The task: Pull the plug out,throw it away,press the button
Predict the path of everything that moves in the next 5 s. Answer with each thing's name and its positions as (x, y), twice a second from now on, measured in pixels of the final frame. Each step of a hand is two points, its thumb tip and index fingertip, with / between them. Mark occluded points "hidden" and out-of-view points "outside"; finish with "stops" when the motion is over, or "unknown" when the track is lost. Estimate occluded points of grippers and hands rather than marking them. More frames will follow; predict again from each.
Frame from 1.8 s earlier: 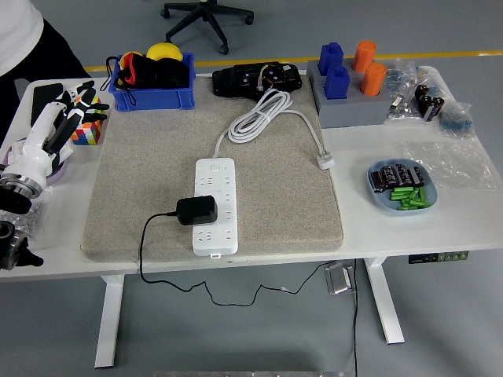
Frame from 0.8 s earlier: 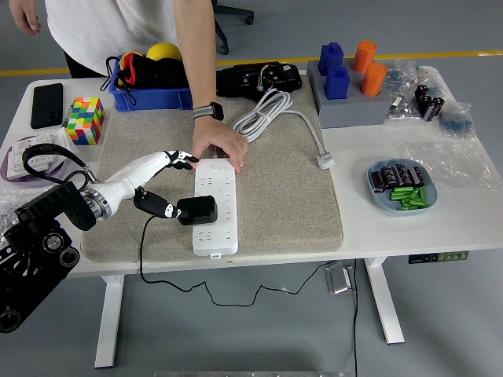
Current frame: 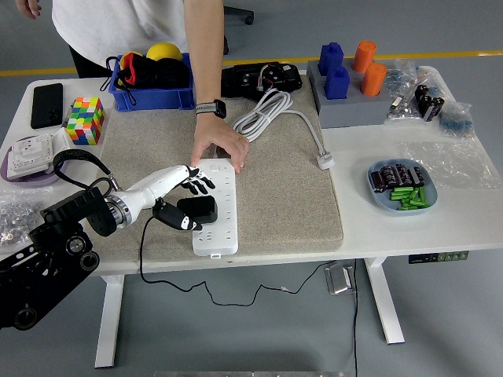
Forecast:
black power adapter plug: (196, 210) (196, 210) (199, 206) (174, 176) (158, 176) (153, 185) stops
white and black robot hand: (201, 228)/(215, 187) (204, 224)/(214, 194) (206, 215)/(213, 187) (181, 183)/(183, 156) (163, 182)/(165, 155) (159, 188)/(161, 157) (169, 184)/(165, 147) (188, 158)/(174, 117) (198, 166)/(192, 119) (202, 167)/(209, 140) (204, 165)/(217, 157)
human hand with wristwatch on the right: (193, 167)/(238, 172) (193, 167)/(238, 172) (194, 166)/(238, 172) (192, 164)/(238, 173) (201, 156)/(237, 168) (208, 154)/(237, 166) stops
human hand on the left: (39, 13)/(35, 19) (45, 16)/(41, 20) (49, 22)/(45, 27) (53, 28)/(49, 33) (56, 30)/(52, 35) (57, 32)/(53, 37) (59, 34)/(55, 39) stops

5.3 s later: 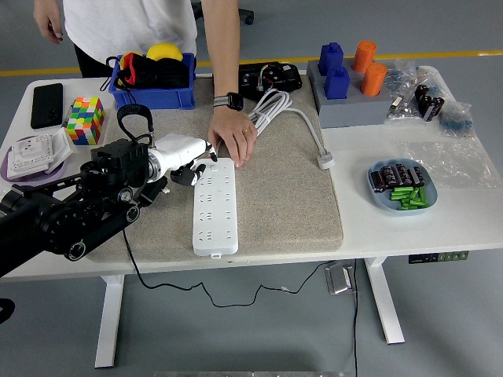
white and black robot hand: (204, 166)/(215, 161) (202, 171)/(214, 167) (203, 173)/(215, 169) (205, 160)/(218, 156) (189, 122)/(198, 112) (138, 104)/(130, 80) (105, 119)/(81, 89) (108, 121)/(86, 97) (113, 127)/(91, 105) (116, 134)/(95, 112) (116, 136)/(96, 114)
human hand with wristwatch on the right: (210, 156)/(237, 167) (210, 156)/(237, 167) (210, 156)/(237, 167) (209, 156)/(237, 167) (170, 110)/(191, 121) (112, 41)/(121, 52) outside outside outside outside outside

